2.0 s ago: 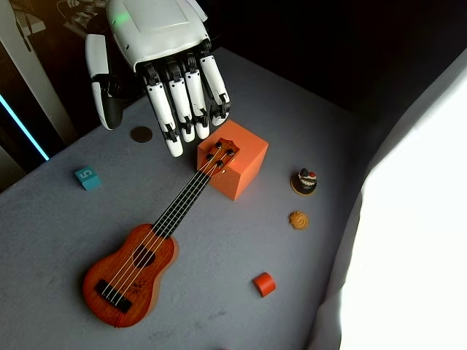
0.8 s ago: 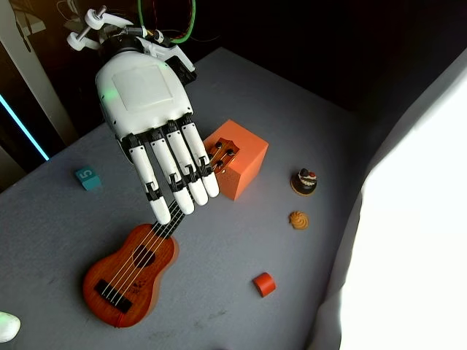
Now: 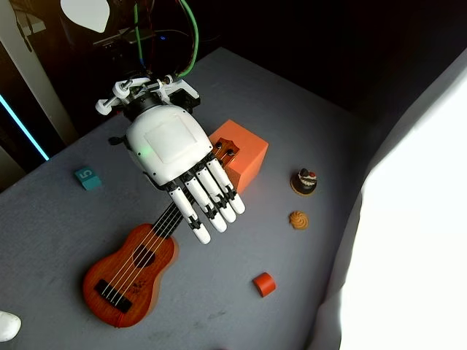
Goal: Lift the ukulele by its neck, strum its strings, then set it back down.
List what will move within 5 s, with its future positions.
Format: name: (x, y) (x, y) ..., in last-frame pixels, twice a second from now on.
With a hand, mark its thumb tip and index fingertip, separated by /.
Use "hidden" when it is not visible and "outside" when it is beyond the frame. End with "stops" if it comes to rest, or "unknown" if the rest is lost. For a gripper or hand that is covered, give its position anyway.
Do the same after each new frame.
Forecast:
small wooden ukulele: (155, 238) (155, 238) (155, 238) (155, 238) (155, 238) (153, 236) (150, 233) (144, 218) (137, 207) (131, 196) (126, 188)
left robot hand: (0, 273)/(18, 324) (0, 270)/(19, 321) (0, 269)/(18, 320) (0, 267)/(20, 318) (0, 267)/(19, 318) (0, 265)/(20, 316) (0, 265)/(21, 316) (0, 266)/(21, 317) (4, 223)/(50, 272) (8, 180)/(80, 227) (17, 155)/(101, 200)
right robot hand: (159, 187)/(206, 241) (167, 194)/(213, 249) (171, 199)/(216, 252) (174, 202)/(220, 252) (174, 203)/(213, 243) (173, 202)/(195, 227) (171, 199)/(183, 214) (163, 183)/(175, 203) (157, 168)/(171, 191) (151, 154)/(166, 180) (148, 144)/(163, 173)

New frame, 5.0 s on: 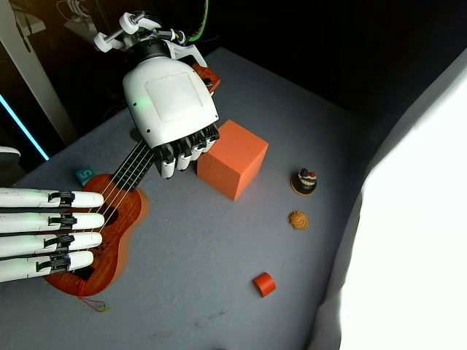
small wooden ukulele: (126, 188) (127, 189) (128, 189) (128, 187) (127, 184) (126, 185) (125, 185) (123, 187) (121, 188) (117, 193) (117, 214)
left robot hand: (17, 155)/(101, 200) (21, 164)/(105, 212) (31, 183)/(111, 234) (31, 177)/(109, 225) (30, 168)/(107, 216) outside outside outside (0, 204)/(36, 254) (0, 201)/(39, 252) (0, 197)/(42, 246)
right robot hand: (148, 144)/(163, 173) (150, 145)/(165, 174) (151, 145)/(166, 174) (151, 145)/(167, 173) (151, 143)/(167, 172) (151, 141)/(167, 172) (151, 139)/(166, 171) (145, 136)/(161, 168) (139, 133)/(156, 165) (134, 140)/(151, 171) (133, 165)/(149, 192)

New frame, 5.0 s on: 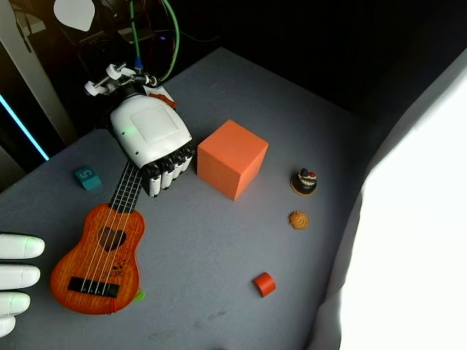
small wooden ukulele: (117, 214) (120, 222) (123, 224) (123, 228) (123, 228) (120, 233) (120, 234) (122, 232) (125, 231) (131, 233) (140, 234)
left robot hand: (0, 197)/(42, 246) (0, 194)/(43, 244) (0, 192)/(43, 241) (0, 188)/(45, 238) stops
right robot hand: (133, 165)/(149, 192) (134, 176)/(150, 202) (137, 182)/(154, 205) (134, 186)/(155, 209) (118, 205)/(153, 205) (112, 219)/(159, 217) (107, 221)/(170, 231) (107, 220)/(177, 239) (107, 217)/(183, 243) (110, 210)/(184, 236) (104, 202)/(177, 230)

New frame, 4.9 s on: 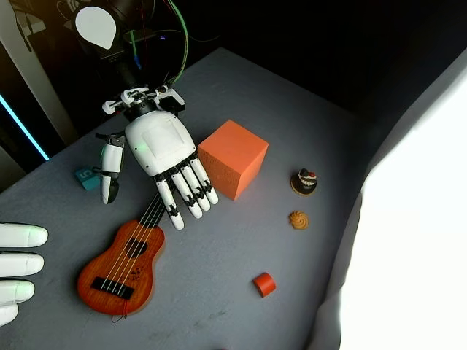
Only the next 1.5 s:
right robot hand: (107, 202)/(180, 227) (93, 202)/(169, 238) (85, 189)/(172, 238) (71, 166)/(165, 226)

